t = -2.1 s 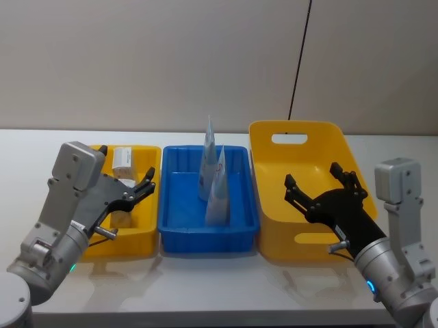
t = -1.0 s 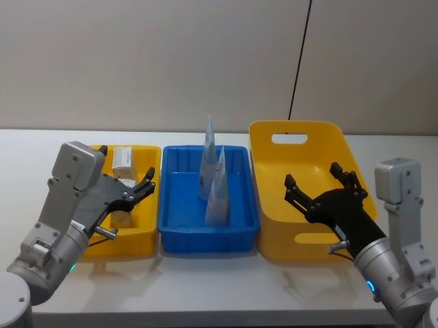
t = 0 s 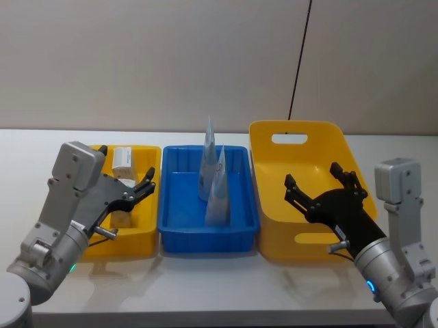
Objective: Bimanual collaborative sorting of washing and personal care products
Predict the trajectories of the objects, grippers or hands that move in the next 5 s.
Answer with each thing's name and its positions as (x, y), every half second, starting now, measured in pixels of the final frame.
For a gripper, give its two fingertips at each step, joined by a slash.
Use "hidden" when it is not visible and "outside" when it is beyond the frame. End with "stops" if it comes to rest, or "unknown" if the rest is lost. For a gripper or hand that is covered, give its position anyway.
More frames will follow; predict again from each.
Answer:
robot's left gripper: (106, 149)/(150, 170) (105, 151)/(150, 172) (101, 168)/(145, 186) (109, 187)/(150, 206) (109, 196)/(150, 214) (98, 191)/(140, 206) (93, 189)/(136, 201) (97, 188)/(138, 200) (102, 188)/(143, 201) (105, 188)/(145, 202) (110, 187)/(145, 201)

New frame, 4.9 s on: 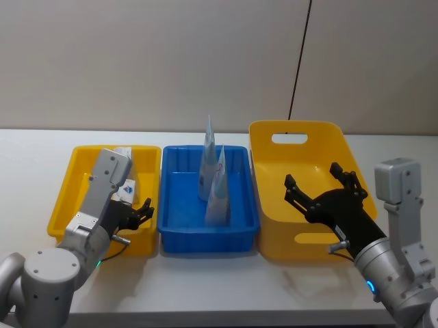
white marbled soap box: (123, 203) (125, 202) (127, 200) (127, 187) (125, 155) (131, 137) (149, 141) (172, 164) (191, 197) (204, 227) (209, 245)
robot's left gripper: (108, 187)/(146, 202) (117, 190)/(139, 199) (120, 192)/(136, 198) (118, 185)/(133, 191) (112, 147)/(127, 155) (119, 118)/(134, 129) (139, 121)/(152, 134) (161, 143)/(172, 158) (182, 177)/(189, 196) (195, 205)/(198, 226) (200, 221)/(202, 242)

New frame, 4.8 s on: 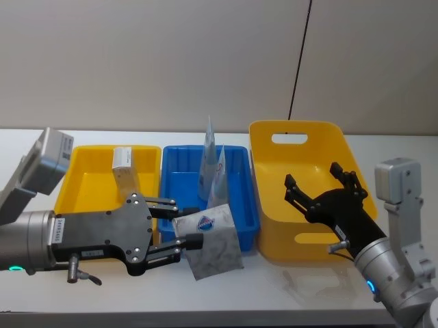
white marbled soap box: (208, 241) (210, 250) (211, 253) stops
robot's left gripper: (199, 216)/(201, 237) (201, 225)/(203, 246) stops
robot's right gripper: (289, 176)/(333, 164) (289, 176)/(333, 164) (289, 176)/(333, 164) (283, 181)/(326, 164) (276, 194)/(314, 170) (275, 221)/(304, 186) (284, 262)/(299, 214) (286, 288)/(292, 233) (268, 286)/(276, 230) (253, 299)/(260, 241) (238, 295)/(244, 237)

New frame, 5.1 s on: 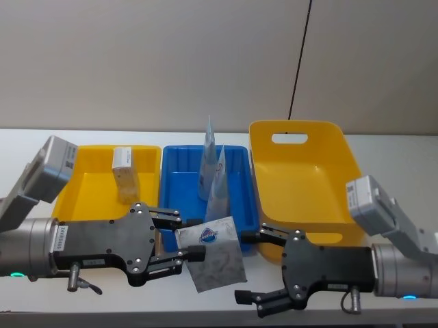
white marbled soap box: (211, 254) (211, 254) (211, 254) (210, 251) (210, 251) (209, 251) (212, 254) (229, 235) (257, 205) (284, 174) (312, 144)
robot's left gripper: (202, 228)/(204, 250) (202, 228)/(204, 250) (202, 228)/(204, 250) (202, 228)/(204, 249) (202, 226)/(204, 251) (202, 215)/(206, 265) (190, 201)/(198, 257) (157, 179)/(172, 229) (141, 173)/(159, 219) (137, 172)/(155, 217) (136, 171)/(154, 216)
robot's right gripper: (235, 294)/(241, 236) (223, 289)/(229, 232) (213, 285)/(219, 230) (210, 272)/(214, 240) (210, 267)/(213, 245) (209, 269)/(211, 248) (212, 271)/(215, 250) (228, 253)/(233, 233) (253, 219)/(260, 203) (278, 185)/(289, 172) (304, 158)/(317, 148)

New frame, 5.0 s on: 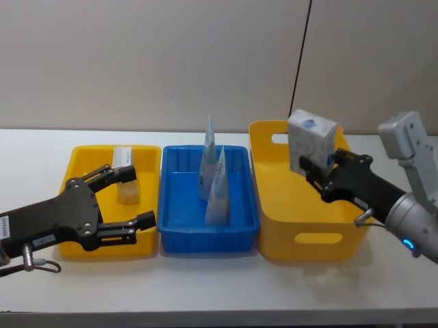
white marbled soap box: (312, 144) (322, 142) (310, 155) (303, 161) (281, 191) (275, 198) stops
robot's right gripper: (304, 158)/(317, 148) (314, 155)/(329, 149) (304, 167)/(318, 162) (298, 172)/(312, 167) (288, 177)/(318, 166) (280, 178)/(318, 164) (254, 180)/(291, 162) (229, 188)/(266, 167) (215, 190)/(253, 169) (205, 190)/(244, 171) (203, 188)/(241, 171)

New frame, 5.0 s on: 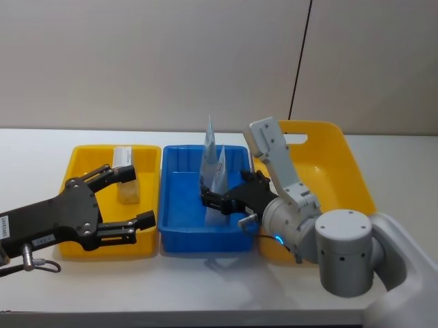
light blue and white tube: (218, 190) (218, 190) (218, 190) (221, 189) (223, 184) (223, 173) (229, 155) (259, 112) (290, 69) (316, 62) (321, 93)
robot's right gripper: (203, 188)/(241, 171) (202, 182)/(240, 166) (204, 177)/(238, 163) (212, 172)/(230, 165) (220, 170)/(224, 169) (222, 161)/(226, 159) (225, 131)/(228, 130) (247, 84)/(251, 84) (300, 39)/(304, 39) (333, 33)/(337, 33) (333, 67)/(337, 67)

